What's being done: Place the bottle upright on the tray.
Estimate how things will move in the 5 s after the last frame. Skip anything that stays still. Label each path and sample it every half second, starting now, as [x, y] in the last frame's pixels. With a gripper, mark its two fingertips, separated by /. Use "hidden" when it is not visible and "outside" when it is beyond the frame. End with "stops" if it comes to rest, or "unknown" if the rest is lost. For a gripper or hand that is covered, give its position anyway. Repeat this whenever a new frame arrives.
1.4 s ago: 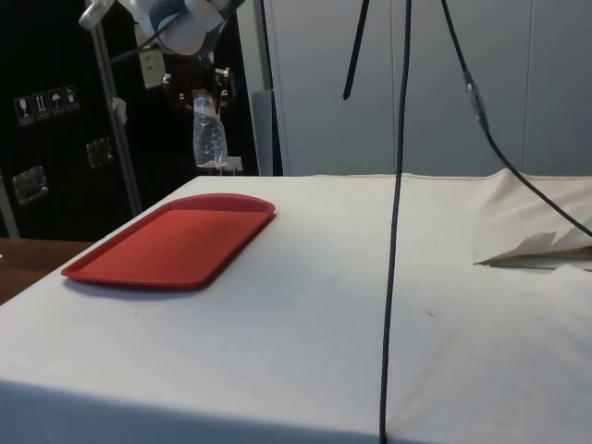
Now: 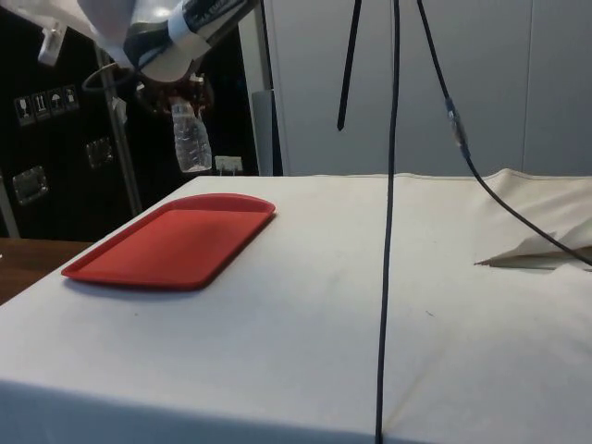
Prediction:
clear plastic bottle: [186, 118] [186, 130] [185, 142] [184, 153] [183, 162] [182, 168] [181, 171] [181, 173] stops
robot gripper: [167, 111]/[202, 107] [167, 124]/[201, 120] [167, 137]/[201, 133] [166, 148]/[200, 145] [165, 159]/[199, 155] [163, 166]/[197, 162] [162, 169]/[196, 165] [163, 171]/[197, 167] [164, 172]/[198, 168] [158, 173]/[204, 168] [153, 169]/[203, 164]

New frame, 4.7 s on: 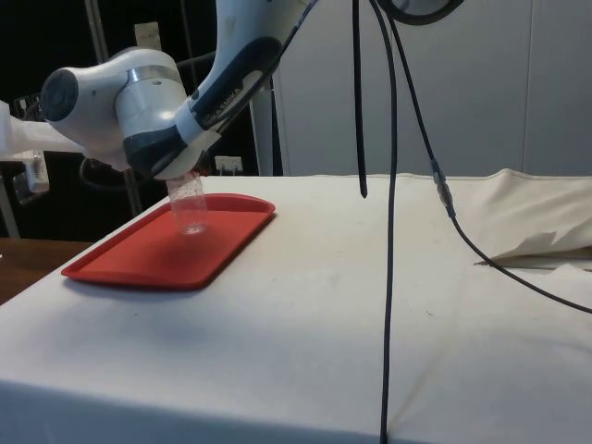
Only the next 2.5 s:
robot gripper: [155, 173]/[206, 167] [151, 166]/[202, 162] [144, 152]/[195, 147] [140, 139]/[191, 134] [138, 123]/[189, 119] [135, 104]/[186, 101]

